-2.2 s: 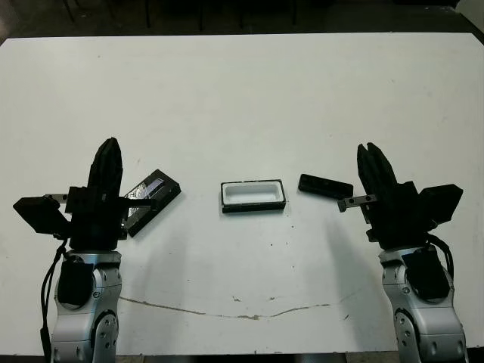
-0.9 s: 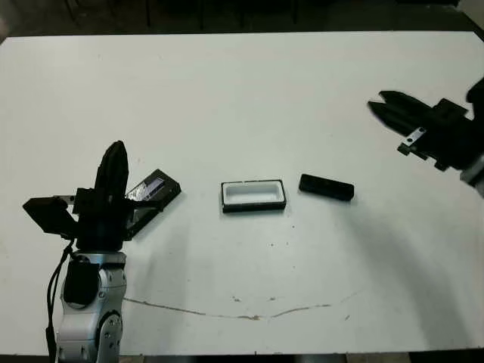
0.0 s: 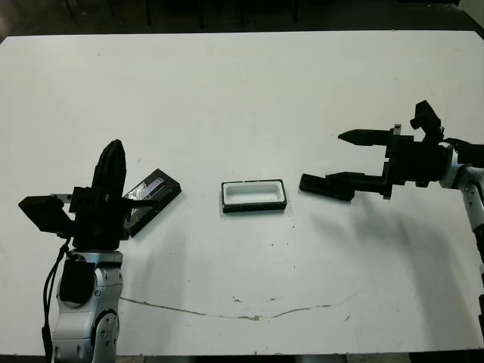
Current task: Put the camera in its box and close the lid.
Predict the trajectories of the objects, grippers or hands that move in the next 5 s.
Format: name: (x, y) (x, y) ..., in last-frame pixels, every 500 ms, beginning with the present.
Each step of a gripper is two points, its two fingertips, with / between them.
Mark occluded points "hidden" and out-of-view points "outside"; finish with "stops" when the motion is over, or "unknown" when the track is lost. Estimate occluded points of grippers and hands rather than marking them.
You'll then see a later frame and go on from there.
slim black camera: (326, 187) (326, 187) (326, 187) (326, 187) (325, 187) (324, 188) (330, 184) (315, 130) (275, 141) (260, 171) (261, 184)
right gripper: (325, 176)/(338, 137) (321, 181)/(334, 141) (321, 197)/(332, 157) (321, 209)/(333, 168) (320, 208)/(330, 176) (319, 203)/(327, 183) (331, 195)/(335, 179) (316, 146)/(323, 125) (282, 155)/(281, 131) (270, 182)/(264, 161) (271, 195)/(264, 174)

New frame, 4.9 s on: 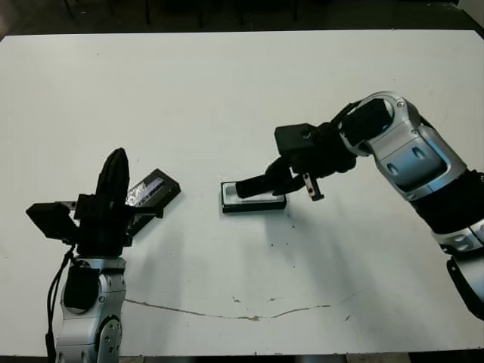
slim black camera: (262, 184) (257, 186) (253, 189) (251, 191) stops
right gripper: (272, 194)/(265, 173) (268, 196)/(261, 176) (264, 198)/(257, 178) (262, 199)/(254, 179) (264, 200)/(253, 178) (274, 208)/(251, 166) (267, 154)/(282, 89) (269, 152)/(283, 117) (266, 166)/(277, 147) (262, 189)/(267, 180) (283, 186)/(287, 179)

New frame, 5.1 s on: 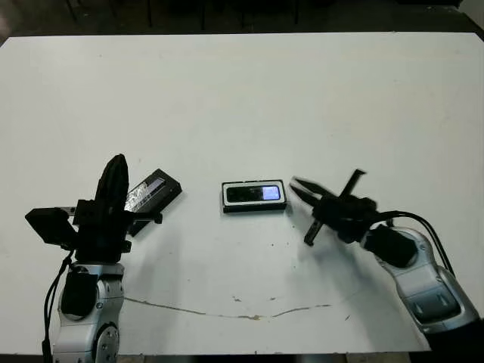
black box lid: (144, 203) (144, 203) (144, 203) (144, 203) (144, 203) (144, 203) (144, 203) (143, 202) (143, 201) (146, 194) (167, 175)
left gripper: (117, 155)/(123, 154) (87, 149)/(94, 148) (85, 139)/(102, 147) (110, 145)/(142, 166) (115, 161)/(154, 183) (117, 172)/(158, 195) (123, 180)/(161, 204) (122, 187)/(158, 212) (127, 189)/(158, 210) (133, 184)/(161, 205) (154, 164)/(178, 189)
right gripper: (289, 185)/(293, 177) (339, 143)/(346, 138) (364, 139)/(371, 135) (366, 140)/(373, 136) (361, 144)/(368, 139) (357, 147)/(364, 142) (357, 148)/(364, 144) (356, 149)/(363, 144) (356, 151)/(363, 147) (357, 153)/(364, 149) (359, 156)/(365, 152)

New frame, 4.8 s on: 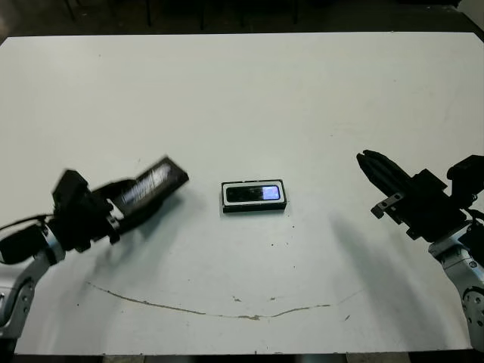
black box lid: (149, 190) (194, 154) (226, 171) (229, 180) (229, 190) (244, 189) (240, 191) (240, 191) (243, 189) (248, 190) (254, 193)
left gripper: (136, 180)/(163, 201) (180, 140)/(201, 171) (216, 158)/(225, 189) (218, 167)/(226, 199) (219, 175)/(225, 209) (232, 175)/(244, 211) (228, 177)/(239, 213) (229, 177)/(239, 213) (232, 176)/(243, 212) (237, 177)/(247, 212) (244, 178)/(252, 213)
right gripper: (358, 154)/(365, 150) (360, 158)/(367, 154) (361, 160)/(368, 156) (360, 161)/(367, 157) (361, 161)/(368, 157) (362, 162)/(369, 158) (363, 163)/(370, 159) stops

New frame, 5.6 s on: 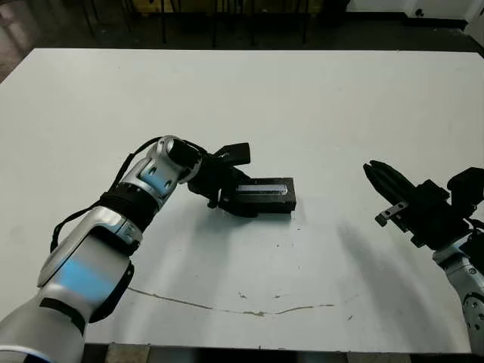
left gripper: (252, 179)/(258, 215) (248, 178)/(255, 214) (251, 178)/(259, 220) (256, 175)/(260, 222) (203, 173)/(211, 222) (174, 154)/(194, 191) (151, 130)/(186, 152) (226, 149)/(244, 153) (254, 171)/(265, 170) (253, 177)/(263, 176) (166, 135)/(174, 135)
right gripper: (364, 165)/(371, 160) (362, 166)/(369, 161) (361, 168)/(368, 164) (360, 169)/(367, 165) (360, 171)/(367, 167) (359, 170)/(366, 165) (358, 168)/(365, 163) (358, 166)/(364, 163) (356, 167)/(363, 163) (356, 168)/(362, 164) (361, 151)/(369, 147)

